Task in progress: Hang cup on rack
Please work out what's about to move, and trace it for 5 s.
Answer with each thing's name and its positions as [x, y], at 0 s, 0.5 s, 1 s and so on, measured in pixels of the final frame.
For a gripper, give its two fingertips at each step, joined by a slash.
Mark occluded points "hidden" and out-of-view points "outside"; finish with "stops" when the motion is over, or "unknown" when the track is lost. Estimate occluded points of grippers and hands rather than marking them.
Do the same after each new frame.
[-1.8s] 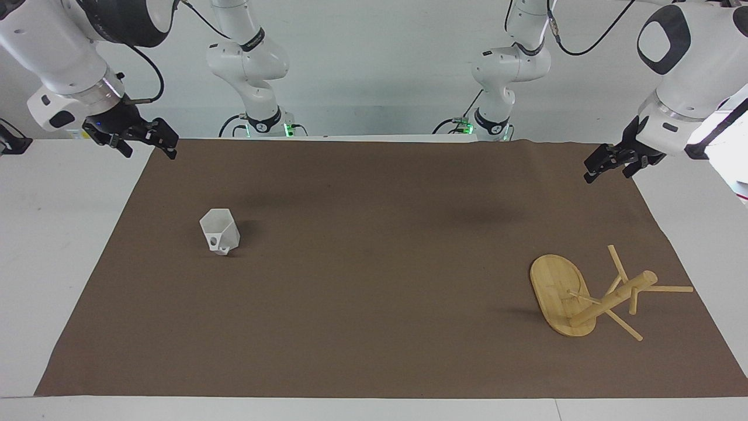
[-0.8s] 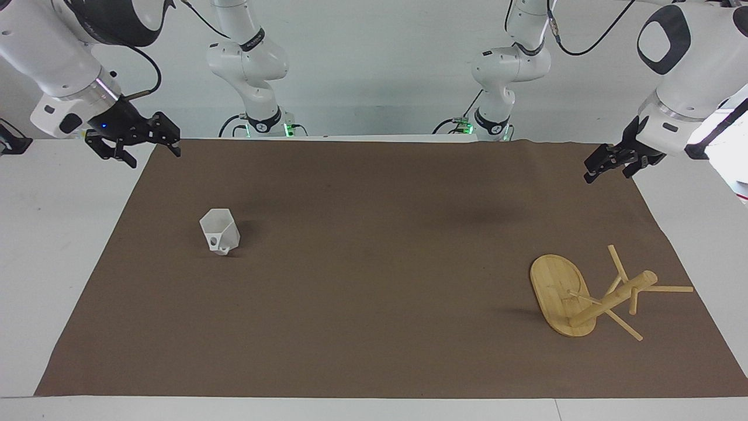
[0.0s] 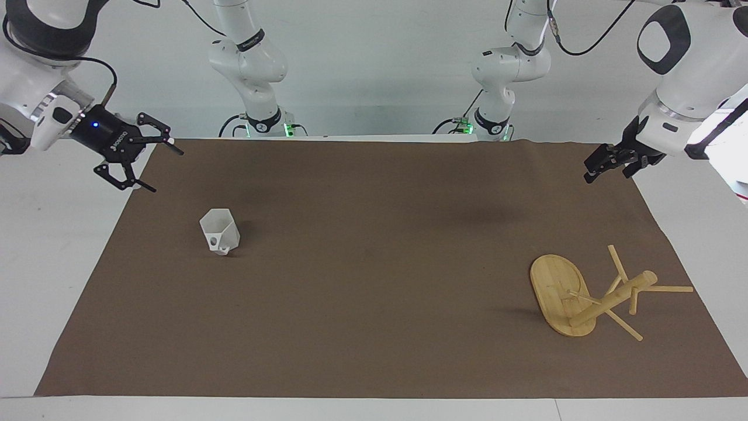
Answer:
robot's right gripper: [157, 190]/[182, 156] [172, 194]/[190, 162] [186, 199]/[200, 173] [197, 219]/[207, 187] [193, 228]/[202, 195] [180, 230]/[189, 198] [184, 234]/[192, 203] [191, 238]/[199, 208] [197, 241]/[205, 212] [206, 245]/[213, 216] [211, 244]/[217, 216]

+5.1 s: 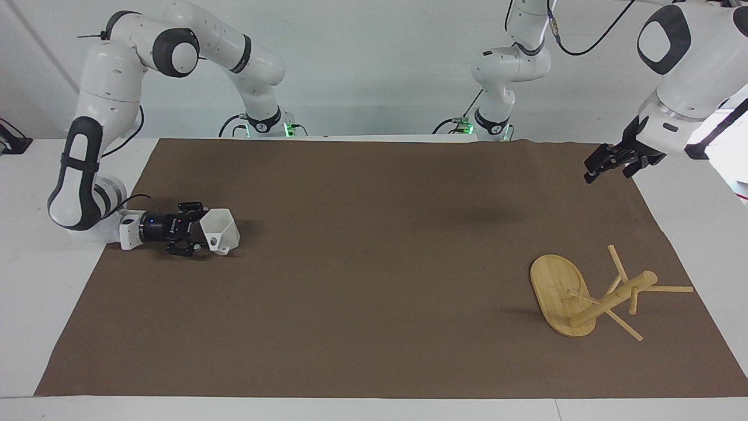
white faceted cup: [220, 230] [220, 230] [220, 230] [221, 229] [223, 231] [223, 233] [226, 233] [255, 229] [304, 226] [355, 224] [394, 218]
robot's left gripper: [591, 179]/[627, 174] [585, 179]/[622, 174] [575, 178]/[612, 174] [575, 177]/[612, 174] [573, 178]/[609, 174] [562, 181]/[598, 177] [526, 183]/[562, 178] [469, 184]/[505, 179] [462, 185]/[498, 180] stops
robot's right gripper: [212, 244]/[218, 216] [219, 244]/[224, 215] [222, 243]/[226, 215] [227, 243]/[231, 217] [231, 244]/[234, 220] [231, 248]/[235, 224] [231, 248]/[235, 223] [256, 246]/[259, 220] [314, 239]/[314, 214] [363, 241]/[363, 214] [401, 232]/[400, 205]

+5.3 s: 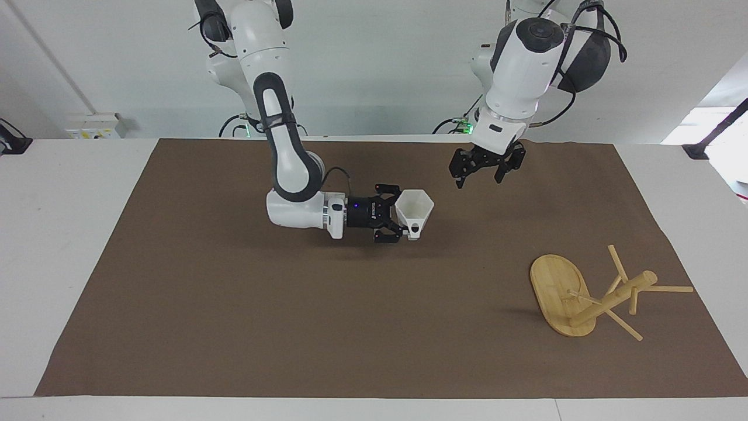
white faceted cup: [414, 213] [429, 208] [431, 207] [431, 207] [431, 208] [430, 211] [443, 219] [484, 245] [529, 272] [545, 276] [554, 283]
robot's left gripper: [461, 186]/[497, 181] [453, 189]/[489, 184] [437, 197]/[468, 193] [446, 199]/[449, 199] [446, 200]/[449, 199] [446, 202]/[447, 202] [449, 203]/[451, 203] [501, 231]/[501, 229] [536, 254]/[537, 253] [552, 259]/[552, 258] [562, 266]/[563, 265]
robot's right gripper: [419, 229]/[418, 201] [435, 221]/[433, 195] [436, 221]/[435, 195] [436, 221]/[435, 195] [436, 222]/[435, 196] [426, 233]/[426, 202] [380, 246]/[382, 215] [303, 238]/[305, 209] [239, 212]/[243, 182] [231, 181]/[236, 146] [227, 200]/[240, 166]

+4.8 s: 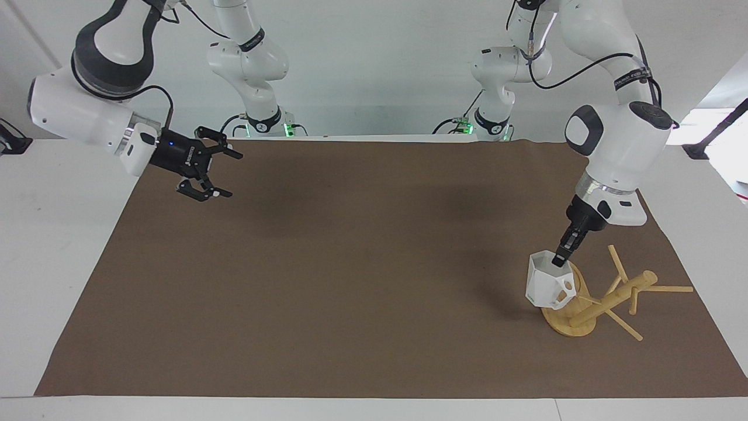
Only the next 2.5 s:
white faceted cup: [550, 281] [560, 287] [565, 294] [575, 311] stops
robot's left gripper: [558, 264]/[559, 263] [568, 269]/[568, 268] [570, 273]/[572, 269] [572, 275]/[578, 264] [551, 232]/[572, 213] [564, 174]/[599, 163]
robot's right gripper: [232, 195]/[241, 159] [201, 204]/[226, 177] [167, 201]/[203, 190] [133, 153]/[174, 150] [121, 156]/[162, 156] [122, 157]/[163, 156]

